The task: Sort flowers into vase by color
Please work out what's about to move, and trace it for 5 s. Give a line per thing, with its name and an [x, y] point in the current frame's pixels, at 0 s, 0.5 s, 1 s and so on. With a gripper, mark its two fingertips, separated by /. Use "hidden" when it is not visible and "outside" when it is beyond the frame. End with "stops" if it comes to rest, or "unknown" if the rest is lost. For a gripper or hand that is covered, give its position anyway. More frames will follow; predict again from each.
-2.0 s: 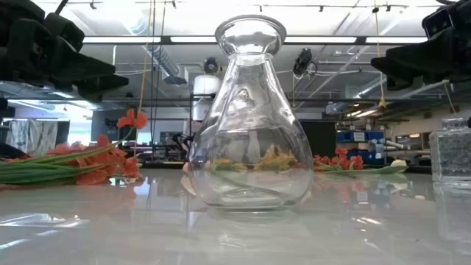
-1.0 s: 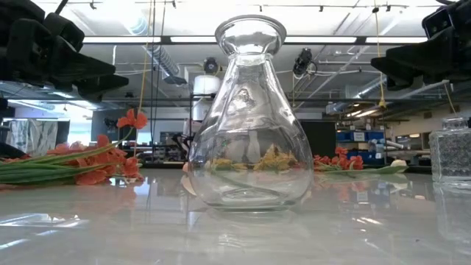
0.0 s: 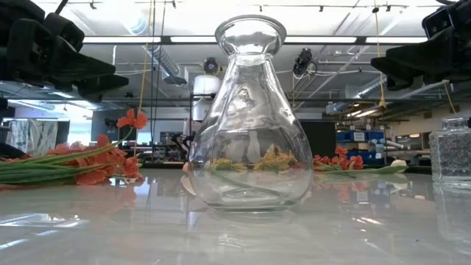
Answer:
robot's left gripper: [129, 83]/[115, 73] [129, 83]/[115, 73] [129, 83]/[115, 73] [129, 83]/[115, 73] [130, 78]/[117, 60] [129, 54]/[119, 22] outside outside [113, 22]/outside [46, 60]/[82, 43] outside/[41, 123]

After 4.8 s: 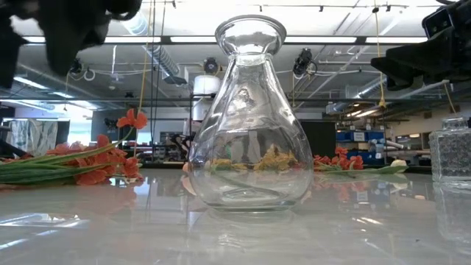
orange-red flower sprig with green leaves: [77, 162] [77, 162] [79, 162] [79, 161] [81, 149] [147, 82] [160, 58] [173, 33] [187, 13] [186, 14] [183, 8]
robot's left gripper: [4, 89]/[58, 78] outside/[33, 166] outside/[32, 185] outside/[12, 185] [17, 161]/[25, 161] [131, 89]/[135, 87] [197, 10]/[198, 5] outside outside outside outside

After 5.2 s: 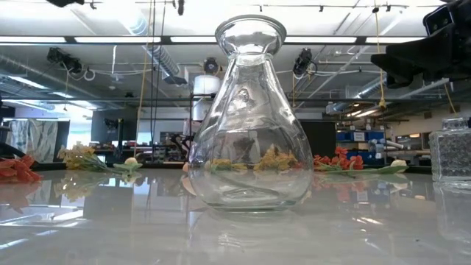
orange-red flower sprig with green leaves: [181, 5] [200, 10] [246, 7] hidden [372, 10] [350, 13] [339, 13] [331, 13] hidden hidden hidden
robot's right gripper: [386, 51]/[372, 59] [386, 50]/[372, 58] [386, 51]/[372, 59] [386, 51]/[372, 59] [386, 51]/[372, 59] [386, 51]/[372, 59] [386, 51]/[372, 59] [385, 51]/[371, 59] outside outside outside

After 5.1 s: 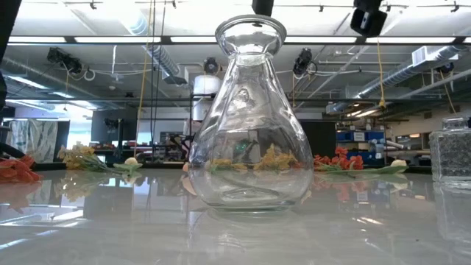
robot's left gripper: outside outside outside outside outside outside outside outside outside outside [247, 3]/outside

